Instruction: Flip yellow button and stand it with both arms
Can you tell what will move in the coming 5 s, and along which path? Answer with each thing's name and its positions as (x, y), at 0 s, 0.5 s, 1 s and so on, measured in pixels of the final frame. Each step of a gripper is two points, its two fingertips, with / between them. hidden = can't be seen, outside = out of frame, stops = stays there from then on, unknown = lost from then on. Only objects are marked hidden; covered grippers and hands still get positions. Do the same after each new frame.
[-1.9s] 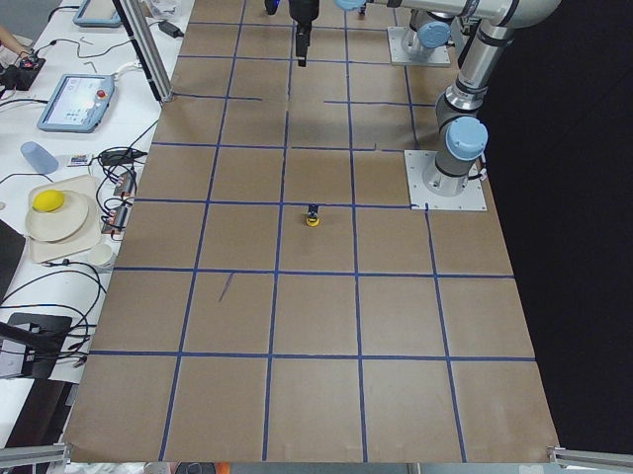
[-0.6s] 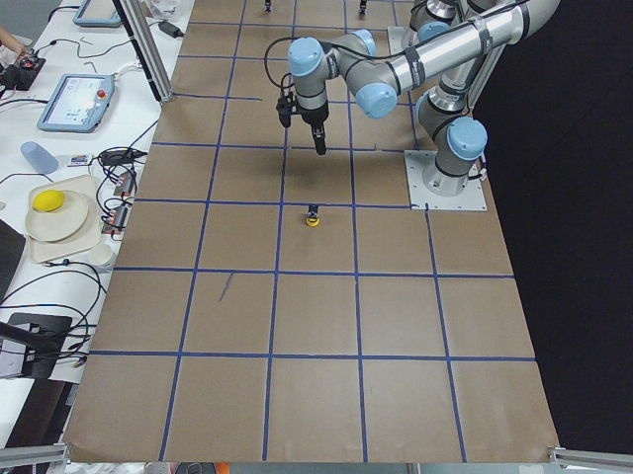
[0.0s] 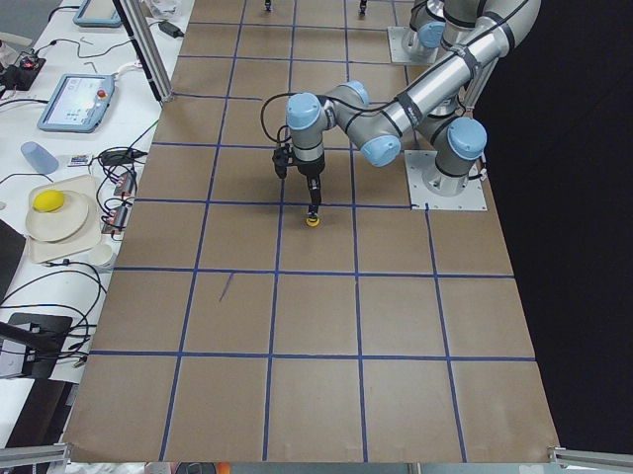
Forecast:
yellow push button with black body: (313, 216) (313, 216) (312, 213) (312, 210) (314, 166) (317, 103) hidden hidden hidden hidden hidden
robot's left gripper: (318, 204)/(314, 182) (309, 216)/(312, 194) (311, 220)/(314, 198) (316, 218)/(317, 207) (318, 181)/(319, 169) (316, 125)/(317, 113) (309, 68)/(311, 57) (311, 13)/(313, 2) outside stops

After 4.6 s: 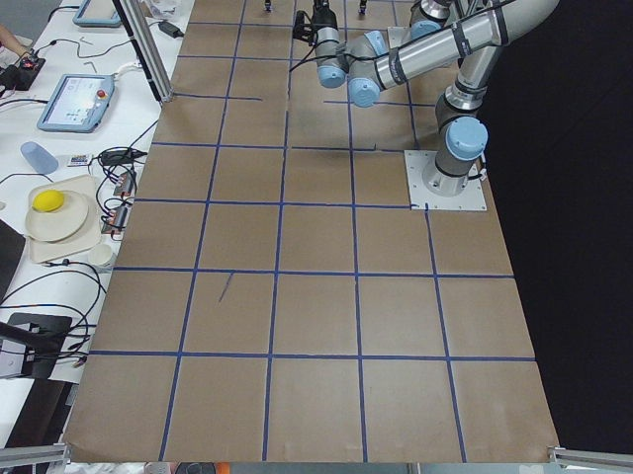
robot's left gripper: outside outside outside outside outside outside outside (323, 27)/outside (307, 79)/(313, 55) (319, 115)/(322, 95) (327, 121)/(329, 103)

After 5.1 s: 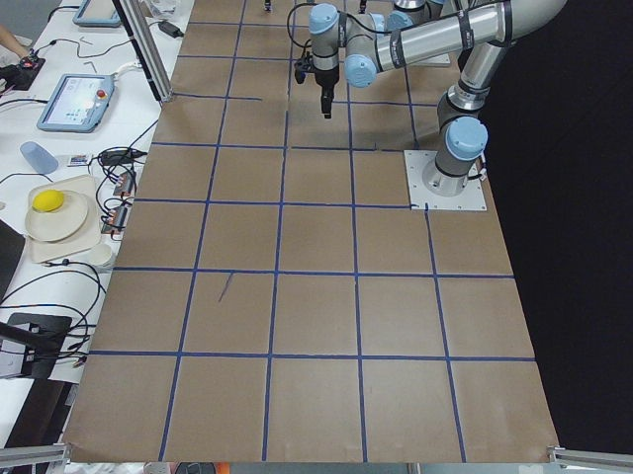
robot's left gripper: (328, 117)/(330, 98) (320, 82)/(321, 63) (309, 67)/(309, 48) (299, 64)/(300, 44) (298, 64)/(300, 44) (300, 65)/(301, 45) (301, 67)/(302, 47) (303, 74)/(304, 55) (307, 77)/(308, 58) (304, 87)/(305, 68) (291, 82)/(292, 63)
robot's right gripper: outside outside outside outside (321, 1)/(309, 2) outside outside outside outside outside outside

